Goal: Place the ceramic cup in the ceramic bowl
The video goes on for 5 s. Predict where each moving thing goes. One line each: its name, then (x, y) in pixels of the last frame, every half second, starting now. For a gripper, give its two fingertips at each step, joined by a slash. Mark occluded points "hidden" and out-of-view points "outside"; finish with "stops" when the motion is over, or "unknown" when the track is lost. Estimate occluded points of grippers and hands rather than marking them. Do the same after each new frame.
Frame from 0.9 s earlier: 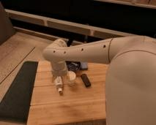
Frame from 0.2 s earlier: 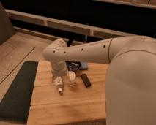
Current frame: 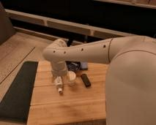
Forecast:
robot's right gripper: (54, 82)/(70, 80) (54, 82)/(70, 80) (54, 82)/(70, 80) (55, 78)/(70, 75) (52, 70)/(67, 68) (52, 72)/(66, 69) (54, 78)/(68, 75) (55, 79)/(69, 76) (59, 81)/(72, 77) (66, 80)/(70, 79) (67, 76)/(68, 76)

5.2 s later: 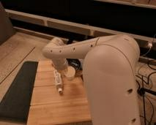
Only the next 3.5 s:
white ceramic cup: (70, 73) (65, 63) (66, 63) (71, 57) (72, 58) (72, 60) (72, 61) (72, 61)
robot's right gripper: (64, 73)/(65, 73) (60, 64)/(61, 63) (60, 63)/(61, 63) (66, 58)/(67, 57) (67, 58)/(68, 58) (67, 61)/(68, 60) (63, 62)/(72, 61) (61, 62)/(74, 61)

